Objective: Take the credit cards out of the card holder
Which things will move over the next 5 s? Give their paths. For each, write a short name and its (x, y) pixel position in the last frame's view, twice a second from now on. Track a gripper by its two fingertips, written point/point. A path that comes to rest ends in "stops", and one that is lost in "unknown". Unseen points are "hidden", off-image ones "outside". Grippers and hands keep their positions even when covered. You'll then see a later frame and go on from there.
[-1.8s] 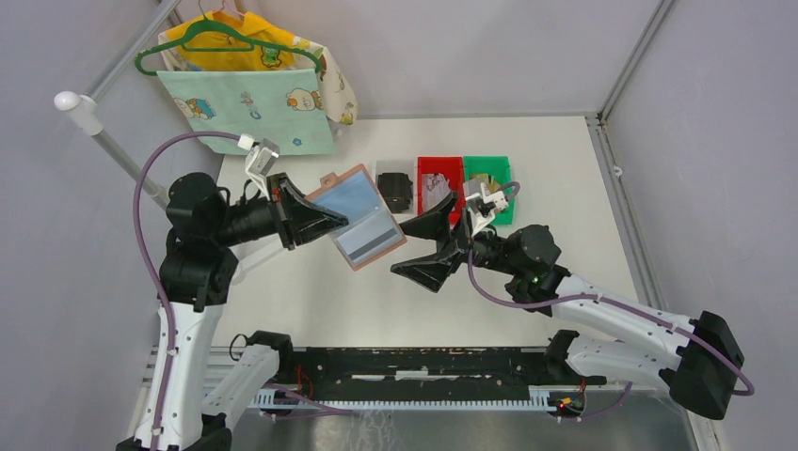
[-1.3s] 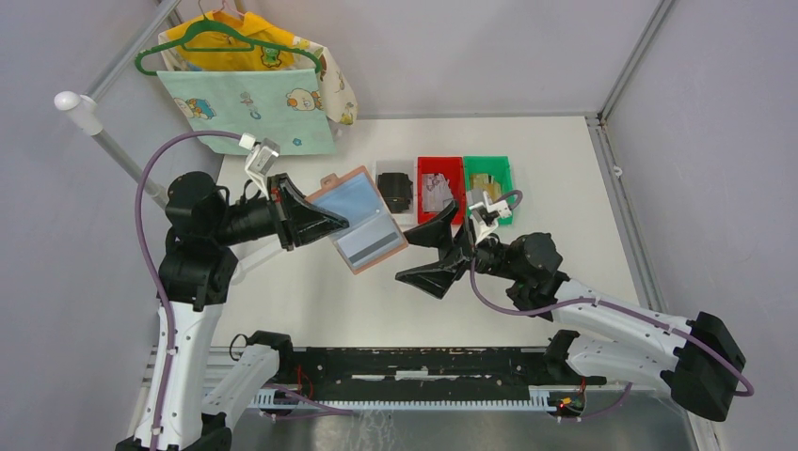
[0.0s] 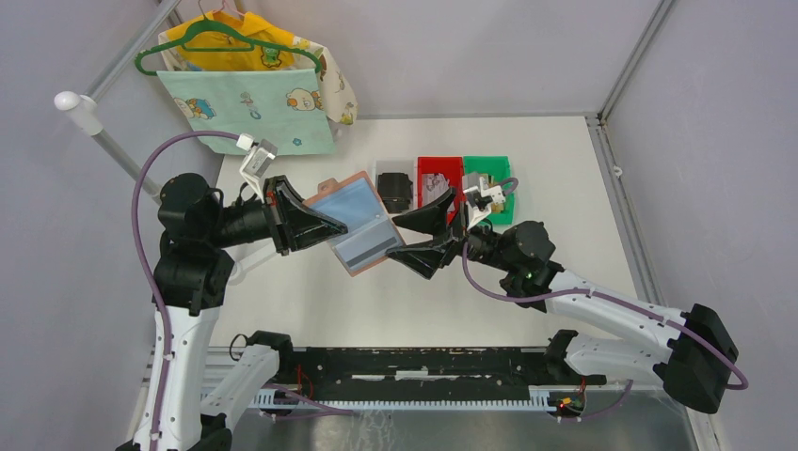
brown card holder with blue sleeves: (355, 223) (354, 222) (350, 224) (350, 221) (345, 215) (350, 217) (363, 227) (380, 231) (368, 225) (352, 214) (343, 200)
robot's left gripper: (347, 224)/(347, 224) (347, 225)/(347, 225) (344, 222)/(349, 240) (345, 232)/(350, 246) (340, 239)/(349, 269) (330, 222)/(347, 245) (315, 213)/(342, 234) (329, 222)/(352, 243) (336, 229)/(356, 248) (325, 229)/(350, 236) (343, 228)/(357, 234)
robot's right gripper: (387, 249)/(392, 219) (378, 240)/(381, 215) (375, 231)/(375, 231) (374, 228)/(374, 227) (369, 217)/(369, 216) (361, 222)/(362, 221) (370, 216)/(370, 215) (412, 239)/(412, 238) (387, 224)/(387, 224) (369, 209)/(369, 209) (372, 198)/(372, 198)

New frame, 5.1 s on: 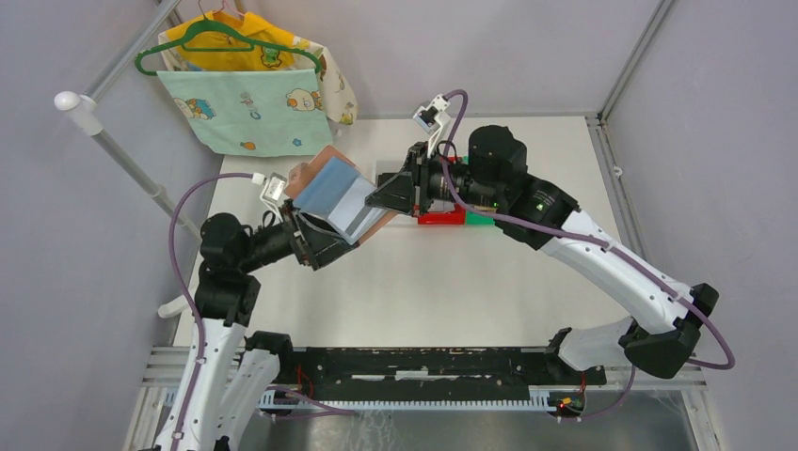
brown card holder with blue sleeves: (342, 197) (344, 218) (361, 206) (368, 211) (374, 217) (371, 227) (371, 221) (366, 218) stops
robot's left gripper: (348, 229)/(358, 240) (354, 248)/(351, 278) (323, 223)/(329, 250) (305, 193)/(332, 204) (326, 241)/(348, 250) (359, 248)/(384, 257) (354, 231)/(377, 236) (351, 217)/(371, 218) (350, 208)/(364, 210) (351, 209)/(364, 209) (359, 207)/(361, 208)
robot's right gripper: (369, 197)/(369, 197) (364, 210)/(364, 209) (383, 200)/(383, 200) (417, 214)/(418, 213) (417, 211)/(417, 211) (386, 220)/(387, 220) stops

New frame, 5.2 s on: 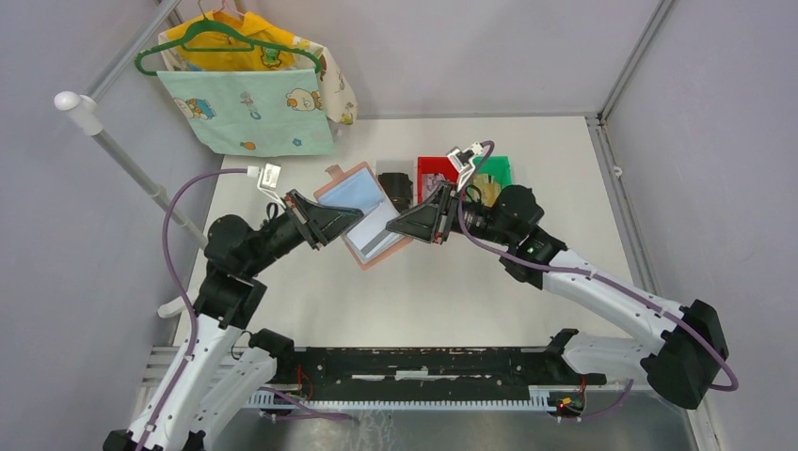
robot's right gripper: (388, 225)/(389, 223) (398, 240)/(398, 236) (400, 239)/(400, 236) (401, 237)/(401, 235) (402, 235)/(401, 232) (401, 233)/(400, 230) (401, 230)/(401, 228) (397, 228)/(397, 225) (395, 225)/(393, 221) (382, 227)/(379, 218) (375, 227)/(375, 226)

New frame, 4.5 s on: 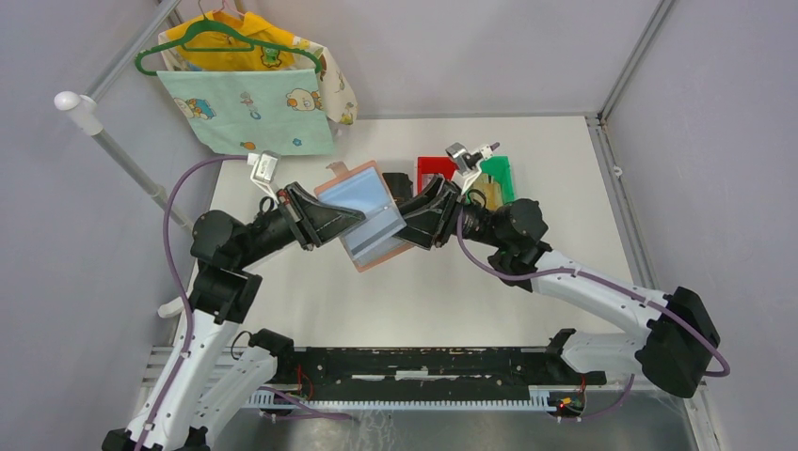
brown card holder with blue sleeves: (365, 216) (364, 222) (377, 238) (373, 247) (371, 245) (376, 247) (379, 256) (380, 256) (379, 250) (378, 240) (377, 230)
robot's left gripper: (363, 211)/(363, 211) (357, 203)/(363, 214) (358, 221)/(368, 243) (355, 237)/(367, 265) (350, 232)/(363, 252) (357, 231)/(360, 237) (369, 242)/(371, 255) (373, 245)/(372, 248) (373, 242)/(373, 242) (375, 232)/(375, 232) (376, 221)/(377, 221)
robot's right gripper: (381, 227)/(379, 219) (375, 226)/(375, 225) (384, 228)/(386, 227) (377, 234)/(379, 233) (377, 232)/(379, 231) (384, 242)/(386, 241) (383, 260)/(384, 258) (388, 263)/(388, 261) (387, 261)/(387, 255) (410, 247)/(418, 207) (389, 256)/(391, 239)

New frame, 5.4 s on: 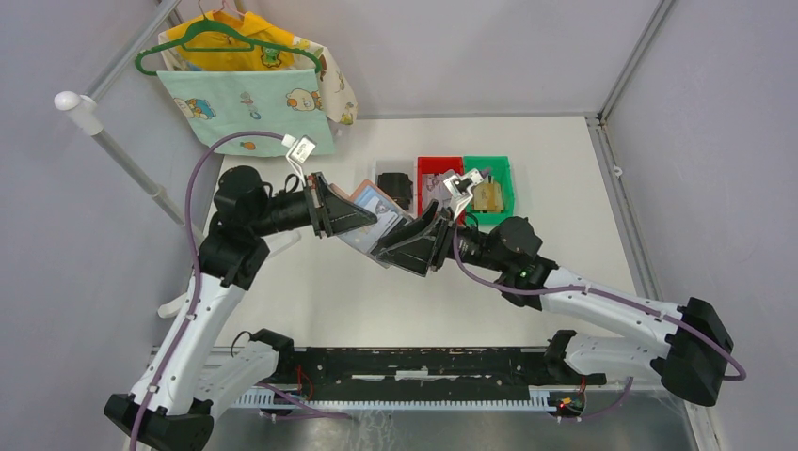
brown card holder with blue sleeves: (375, 224) (373, 223) (372, 229) (372, 227) (371, 226) (365, 235) (363, 244) (364, 246) (364, 247) (363, 251) (365, 256)
silver credit card: (370, 216) (370, 217) (370, 219) (390, 224) (411, 224) (438, 192) stops
robot's left gripper: (376, 216)/(376, 217) (374, 217)/(374, 217) (373, 222)/(373, 222) (373, 223)/(374, 223) (372, 218)/(372, 219) (365, 229)/(365, 229) (362, 238)/(362, 238) (363, 241)/(363, 241) (362, 241)/(363, 242) (362, 245)/(362, 245) (365, 251)/(365, 252)
robot's right gripper: (378, 252)/(380, 240) (373, 240)/(372, 232) (371, 233)/(371, 233) (379, 238)/(379, 238) (412, 233)/(412, 233) (441, 193)/(441, 193) (440, 186)/(440, 186) (434, 190)/(434, 190) (433, 188)/(438, 187) (430, 154)/(447, 147) (398, 241)/(401, 203)

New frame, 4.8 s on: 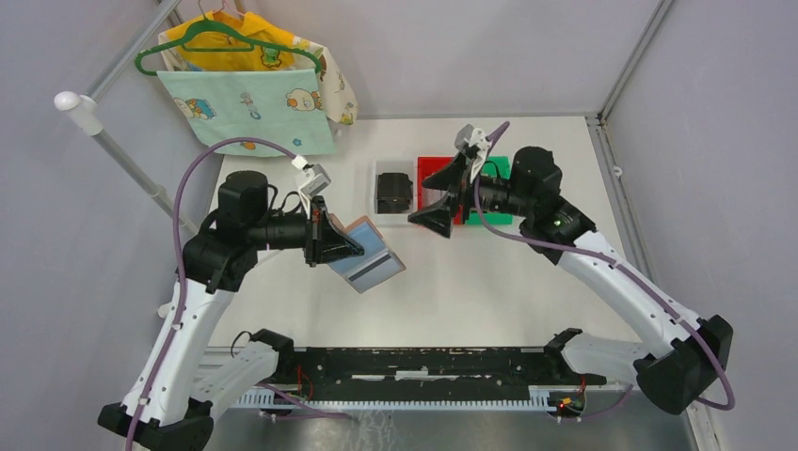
brown card holder with blue sleeves: (365, 254) (365, 260) (364, 263) (369, 241) (376, 224) (373, 233) (372, 236) (382, 242) (384, 231) (380, 222) (370, 224)
robot's left gripper: (364, 248)/(364, 248) (364, 255)/(364, 256) (360, 247)/(364, 270) (354, 237)/(364, 262) (367, 246)/(367, 248) (362, 252)/(363, 254) (356, 253)/(358, 261) (355, 243)/(361, 262) (355, 227)/(366, 247) (365, 232)/(366, 249) (365, 237)/(366, 240)
robot's right gripper: (410, 215)/(422, 184) (377, 276)/(372, 245) (366, 260)/(366, 260) (379, 236)/(379, 236) (379, 230)/(378, 223) (367, 226)/(370, 203) (364, 236)/(366, 219) (382, 234)/(382, 223) (394, 221)/(391, 210) (393, 211)/(389, 200) (384, 206)/(381, 197)

